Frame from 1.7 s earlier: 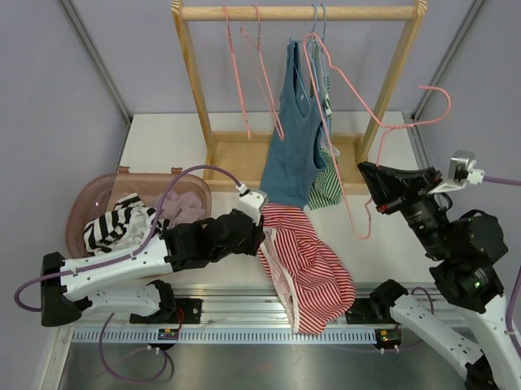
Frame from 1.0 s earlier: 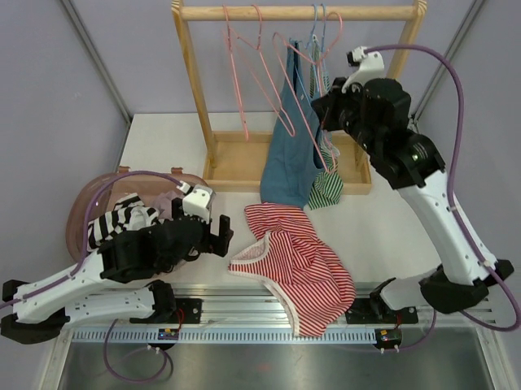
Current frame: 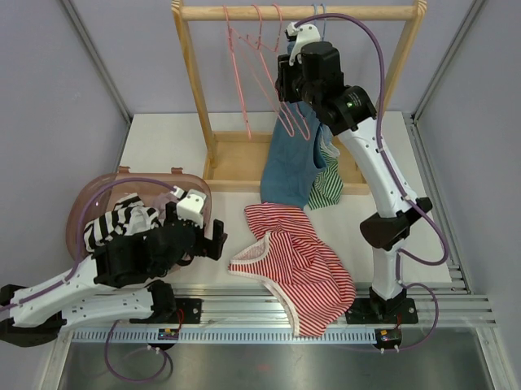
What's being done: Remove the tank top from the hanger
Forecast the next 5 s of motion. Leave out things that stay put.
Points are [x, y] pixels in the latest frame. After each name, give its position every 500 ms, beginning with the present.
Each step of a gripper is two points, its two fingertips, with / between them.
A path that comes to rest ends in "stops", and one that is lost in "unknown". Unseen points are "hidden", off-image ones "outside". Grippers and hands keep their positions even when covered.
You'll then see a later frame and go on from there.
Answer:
red and white striped tank top: [300, 268] [300, 268] [300, 268] [304, 268] [285, 248] [213, 199] [156, 191] [139, 213] [133, 208] stops
robot's left gripper: [196, 223]/[226, 234] [244, 227]/[271, 244] [275, 250]/[298, 270] [299, 266]/[301, 268] [282, 245]/[282, 245] [214, 183]/[214, 183] [112, 169]/[113, 169] [120, 193]/[149, 176] [187, 202]/[215, 202] [200, 214]/[227, 219] [200, 215]/[227, 220]
robot's right gripper: [277, 85]/[288, 82] [307, 104]/[342, 95] [332, 180]/[360, 168] [339, 199]/[363, 187] [347, 206]/[372, 193] [352, 206]/[376, 193] [349, 203]/[374, 190] [334, 171]/[364, 167] [326, 122]/[357, 120] [308, 76]/[328, 73] [314, 77]/[320, 76]

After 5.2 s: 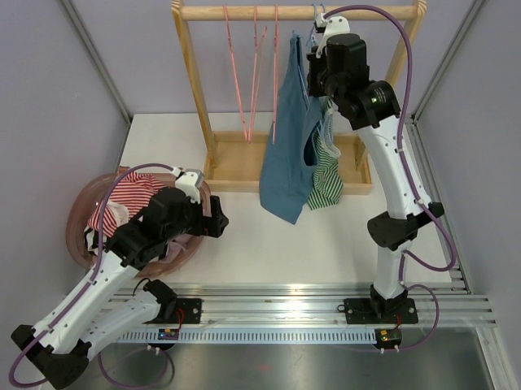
blue tank top: [291, 140] [290, 137] [306, 170] [324, 208] [341, 247] [342, 248] [324, 244] [313, 255] [302, 263] stops
blue wire hanger: [310, 78] [308, 75] [325, 117] [344, 164] [363, 211] [368, 218] [358, 219] [334, 186] [365, 118] [341, 98] [311, 80]
robot's left gripper: [200, 215]/[227, 220] [199, 215]/[227, 220] [196, 210]/[223, 216] [228, 170]/[257, 186] [283, 166]/[314, 188] [296, 169]/[299, 171] [238, 157]/[238, 157] [266, 199]/[266, 199] [262, 233]/[262, 233] [220, 217]/[251, 225] [205, 218]/[235, 230]
robot's right gripper: [311, 78]/[311, 78] [309, 70]/[309, 70] [322, 88]/[322, 88] [360, 180]/[360, 180] [368, 217]/[368, 217] [373, 224]/[373, 224] [369, 242]/[369, 242] [349, 217]/[349, 217] [364, 145]/[364, 145] [338, 120]/[338, 120] [309, 76]/[309, 76]

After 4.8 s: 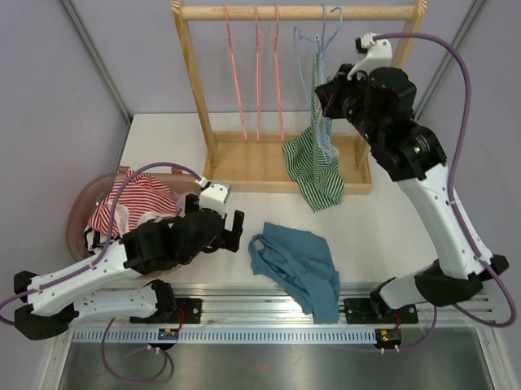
blue tank top: [300, 266] [300, 266] [300, 266] [300, 266] [302, 267] [268, 234] [199, 195] [154, 220] [144, 226] stops
blue wire hanger: [317, 85] [296, 72] [292, 73] stops
robot's left gripper: [210, 218]/[241, 229] [204, 223]/[234, 235] [214, 223]/[243, 236] [266, 239]/[291, 257] [291, 261]/[303, 271] [274, 246]/[275, 247] [185, 181]/[185, 181] [113, 198]/[143, 181] [135, 188]/[166, 179] [200, 213]/[226, 219] [198, 212]/[223, 218]
robot's right gripper: [320, 89]/[320, 89] [293, 69]/[293, 69] [282, 79]/[306, 76] [341, 138]/[374, 130] [348, 192]/[375, 179] [358, 203]/[383, 188] [360, 202]/[385, 187] [339, 182]/[367, 172] [340, 138]/[375, 137] [316, 89]/[342, 88] [323, 77]/[334, 76]

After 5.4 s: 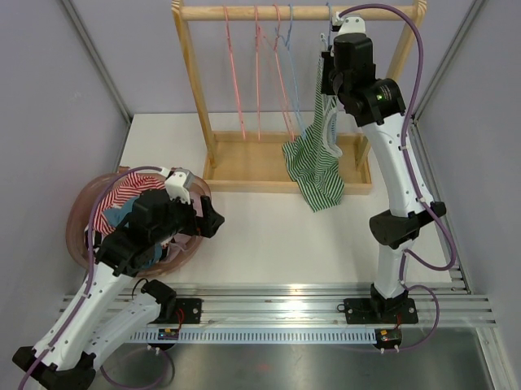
green and white striped tank top: [319, 145] [323, 143] [329, 151] [338, 207] [338, 236] [328, 251] [322, 255] [312, 267] [305, 264] [300, 261] [300, 261]
blue wire hanger: [329, 80] [340, 86] [353, 109] [368, 187] [365, 218] [362, 220] [347, 201] [345, 172] [349, 142] [344, 98] [316, 80]
robot's left gripper: [197, 212]/[223, 218] [198, 213]/[224, 219] [201, 209]/[227, 217] [222, 172]/[250, 189] [275, 165]/[308, 189] [279, 169]/[279, 169] [240, 169]/[240, 169] [294, 226]/[294, 226] [259, 217]/[270, 221] [218, 213]/[249, 221] [203, 221]/[234, 230]
robot's right gripper: [330, 77]/[330, 77] [337, 68]/[337, 68] [355, 113]/[355, 113] [370, 193]/[370, 193] [359, 223]/[359, 223] [361, 225]/[361, 225] [359, 235]/[359, 235] [348, 198]/[348, 198] [376, 155]/[376, 155] [345, 104]/[345, 104] [310, 67]/[310, 67]

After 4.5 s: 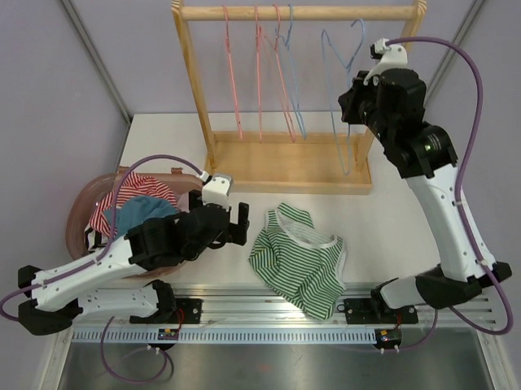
green and white striped tank top: [300, 261] [300, 261] [300, 261] [302, 261] [308, 262] [303, 265] [257, 234] [191, 198] [151, 203] [140, 209] [138, 210]
blue wire hanger: [342, 93] [314, 79] [305, 75] stops
robot's left gripper: [216, 213]/[247, 222] [203, 222]/[233, 231] [214, 227]/[243, 237] [259, 241]/[285, 256] [290, 254]/[313, 270] [300, 264]/[301, 265] [253, 226]/[253, 226] [171, 178]/[171, 178] [118, 194]/[118, 194] [117, 218]/[129, 200] [132, 191]/[159, 175]
robot's right gripper: [343, 99]/[343, 99] [308, 68]/[308, 68] [299, 80]/[313, 79] [330, 121]/[364, 116] [332, 187]/[357, 173] [344, 213]/[365, 191] [349, 219]/[370, 195] [349, 219]/[370, 195] [346, 220]/[364, 195] [337, 211]/[355, 194] [352, 190]/[380, 187]

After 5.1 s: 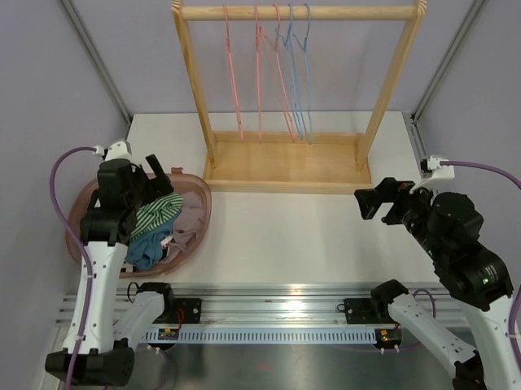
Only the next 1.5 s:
robot's left gripper: [137, 191]/[167, 179] [121, 213]/[156, 208] [109, 234]/[145, 230] [109, 237]/[146, 233]
robot's right gripper: [357, 191]/[388, 190] [376, 201]/[411, 202] [383, 210]/[418, 211] [380, 211]/[415, 212]

